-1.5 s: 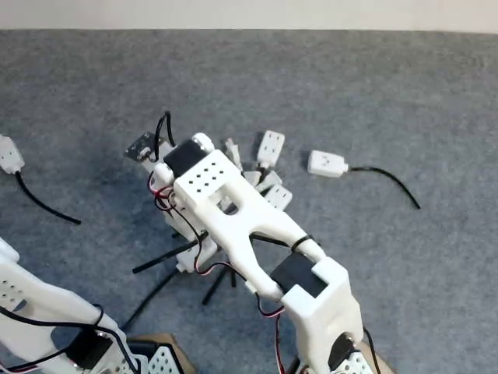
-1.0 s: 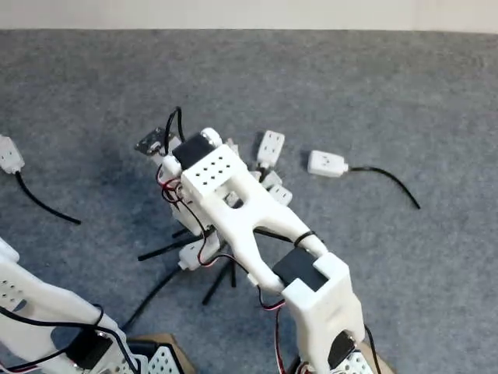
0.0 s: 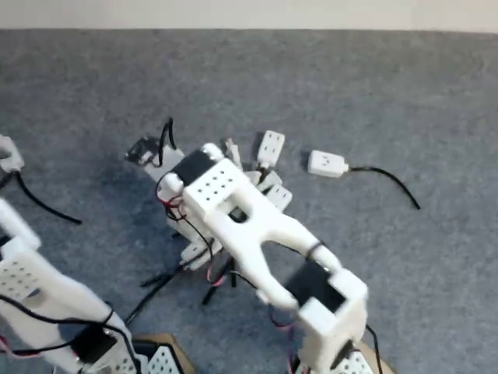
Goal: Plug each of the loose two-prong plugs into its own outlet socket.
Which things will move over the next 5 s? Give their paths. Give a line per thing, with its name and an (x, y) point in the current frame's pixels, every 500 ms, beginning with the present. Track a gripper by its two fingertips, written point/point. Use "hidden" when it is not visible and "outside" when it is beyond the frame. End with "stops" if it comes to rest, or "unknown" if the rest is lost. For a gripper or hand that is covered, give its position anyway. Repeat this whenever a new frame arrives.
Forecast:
white outlet socket with black cord: (181, 269) (182, 269) (183, 269) (184, 269) (181, 261) hidden hidden hidden hidden (2, 213) (2, 213)
left gripper: outside outside outside (185, 249)/(209, 263) (181, 242)/(202, 254) (58, 187)/(82, 185) outside outside outside outside (180, 155)/(209, 165)
right gripper: (215, 240)/(224, 229) (232, 235)/(241, 226) (249, 230)/(258, 223) (266, 224)/(275, 220) (266, 224)/(275, 220) (266, 224)/(275, 220) (266, 224)/(275, 220) (266, 224)/(275, 220) (266, 224)/(275, 220) (303, 214)/(312, 211) (367, 199)/(378, 199)

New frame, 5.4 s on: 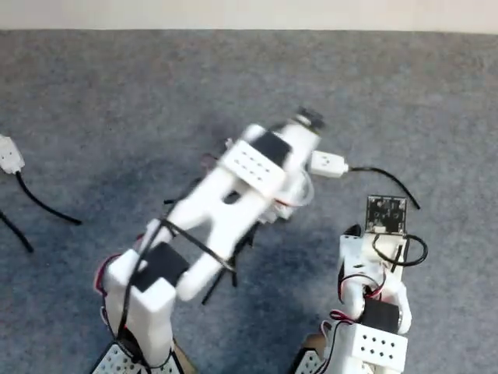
white outlet socket with black cord: (259, 224) (259, 224) (260, 224) (262, 223) (236, 186) (179, 187) (156, 229) (160, 271) (164, 290) (170, 282) (171, 281)
left gripper: (261, 196)/(285, 215) (262, 194)/(288, 212) (264, 194)/(289, 211) (265, 196)/(287, 212) (233, 162)/(256, 173) (172, 167)/(195, 175) (156, 211)/(174, 224) (171, 252)/(184, 272) (181, 268)/(191, 291) (183, 260)/(195, 283) (182, 255)/(197, 283)
right gripper: (364, 209)/(375, 209) (363, 209)/(374, 209) (362, 209)/(373, 209) (360, 208)/(371, 208) (357, 208)/(368, 208) (356, 207)/(366, 207) (354, 207)/(365, 207) (352, 207)/(363, 207) stops

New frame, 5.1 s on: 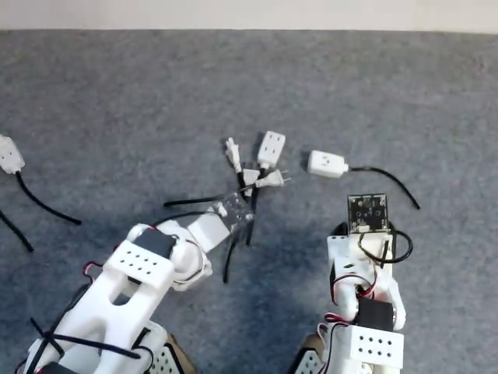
white two-prong plug with black cord: (238, 192) (238, 192) (238, 192) (238, 192) (238, 192) (239, 192) (248, 198) (278, 226) (284, 245) stops
left gripper: (182, 254)/(198, 284) (174, 220)/(196, 241) (143, 172)/(162, 185) (116, 170)/(130, 179) (114, 171)/(127, 181) (115, 171)/(129, 181) (116, 171)/(130, 181) (119, 172)/(133, 181) stops
right gripper: (350, 207)/(361, 206) (343, 209)/(354, 207) (325, 214)/(336, 210) (292, 202)/(306, 194) (255, 191)/(271, 176) (264, 188)/(274, 172) (271, 186)/(278, 176) (276, 196)/(288, 192) (275, 212)/(287, 210) (272, 220)/(289, 213) (273, 224)/(290, 218)

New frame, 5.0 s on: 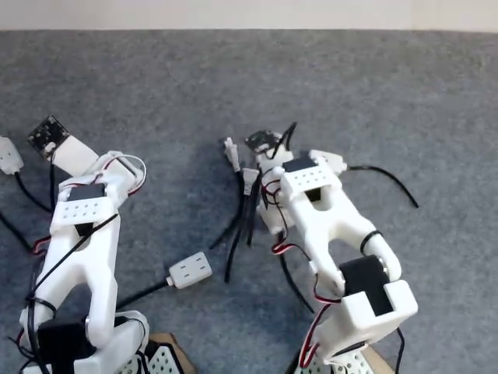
white two-prong plug with black cord: (284, 245) (286, 246) (288, 246) (267, 247) (242, 243) hidden hidden hidden hidden hidden hidden
left gripper: (120, 173)/(134, 182) (121, 173)/(135, 182) (121, 173)/(135, 182) (113, 172)/(134, 175) (121, 175)/(148, 174) (137, 191)/(165, 191) (151, 213)/(178, 215) (164, 236)/(190, 240) (121, 212)/(145, 213) (62, 178)/(84, 173) outside
right gripper: (273, 224)/(290, 218) (276, 223)/(292, 218) (279, 222)/(293, 218) (246, 225)/(258, 218) (216, 226)/(225, 218) (204, 227)/(213, 218) (200, 228)/(209, 219) (197, 229)/(205, 220) (194, 241)/(203, 228) (191, 256)/(201, 238) (192, 274)/(191, 249)

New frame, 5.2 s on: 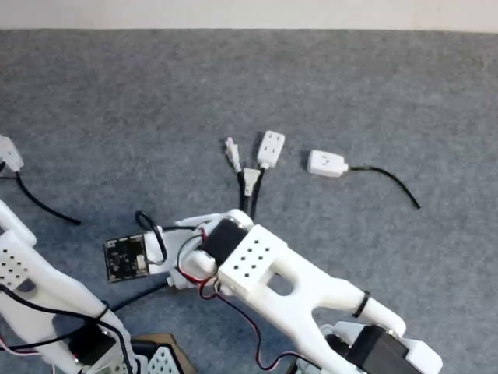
left gripper: outside outside outside outside outside outside (31, 132)/(56, 125) (93, 160)/(121, 156) (100, 187)/(126, 182) stops
right gripper: (193, 282)/(187, 253) (195, 284)/(186, 256) (195, 285)/(186, 258) (196, 285)/(187, 260) (200, 268)/(196, 247) (204, 247)/(208, 229) (209, 226)/(219, 212) (271, 212)/(286, 204) (291, 256)/(308, 246) (294, 266)/(311, 256) (296, 270)/(311, 261)

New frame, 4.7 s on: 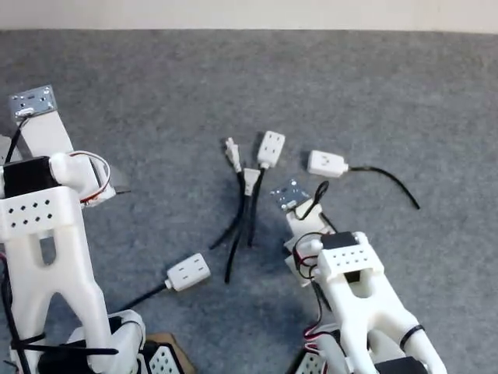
white two-prong plug with black cord: (317, 284) (317, 284) (316, 284) (308, 280) (256, 263) (224, 253) (224, 254) (222, 257) (225, 259) (244, 260) (257, 263)
left gripper: (100, 187)/(126, 182) (100, 188)/(126, 184) (100, 189)/(126, 184) (100, 189)/(126, 184) (125, 175)/(157, 179) (144, 180)/(178, 188) (154, 210)/(186, 219) (151, 221)/(183, 230) (114, 196)/(147, 199) (75, 170)/(106, 169) (74, 165)/(100, 165)
right gripper: (296, 270)/(313, 260) (297, 270)/(310, 262) (293, 270)/(305, 263) (282, 249)/(293, 242) (230, 244)/(240, 235) (199, 239)/(207, 230) (198, 238)/(207, 228) (196, 236)/(205, 227) (199, 233)/(209, 224) (217, 233)/(226, 223) (229, 237)/(238, 228)

